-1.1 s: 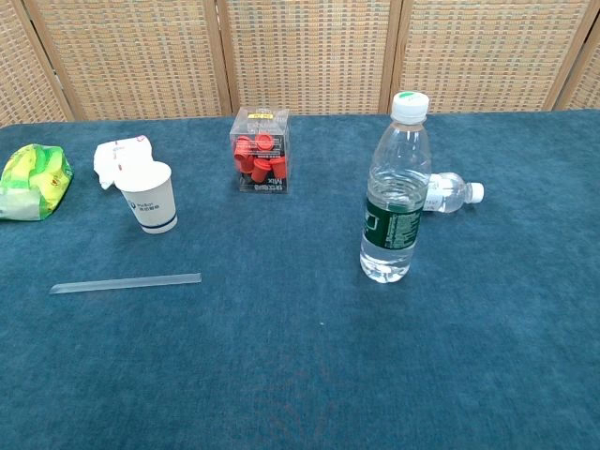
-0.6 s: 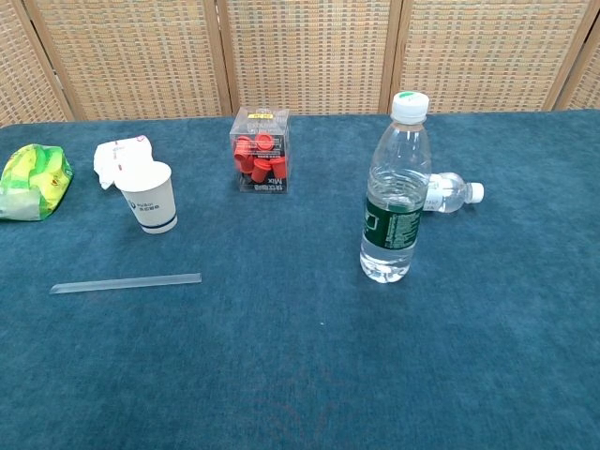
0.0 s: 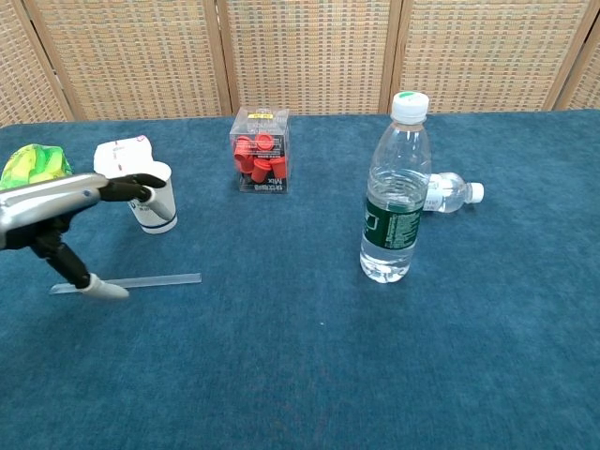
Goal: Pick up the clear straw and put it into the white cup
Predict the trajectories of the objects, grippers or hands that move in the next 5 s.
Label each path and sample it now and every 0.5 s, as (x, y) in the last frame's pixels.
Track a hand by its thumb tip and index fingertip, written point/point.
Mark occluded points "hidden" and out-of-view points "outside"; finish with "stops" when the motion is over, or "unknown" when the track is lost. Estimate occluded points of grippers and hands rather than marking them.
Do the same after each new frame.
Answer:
clear straw: (126, 283) (126, 283) (126, 283) (126, 283) (126, 283) (126, 283) (132, 265) (138, 215) (103, 73) (79, 69) (114, 103)
robot hand: (126, 294)/(170, 217) (155, 303)/(191, 240) (178, 289)/(197, 256) (190, 289)/(200, 270) (189, 289)/(194, 272) (188, 286)/(190, 277) (188, 280)/(194, 275) (182, 207)/(184, 202) (92, 4)/(84, 0) (56, 2)/(51, 0) (106, 53)/(109, 43)

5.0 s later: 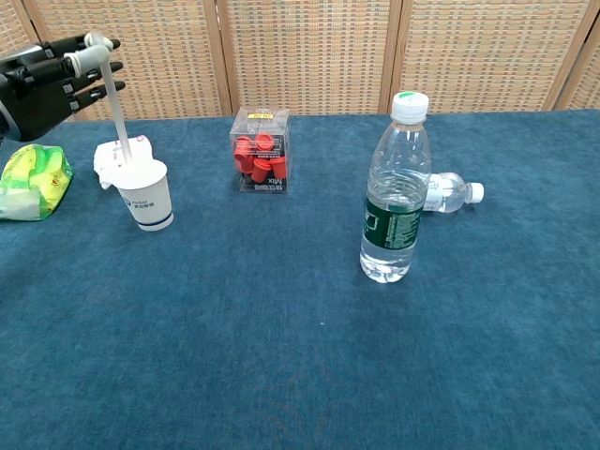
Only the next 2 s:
clear straw: (114, 103) (128, 129) (143, 149) (150, 157) (150, 157)
robot hand: (106, 53)/(109, 43) (117, 81)/(124, 66) (116, 90)/(125, 62) (79, 51)/(82, 10) outside

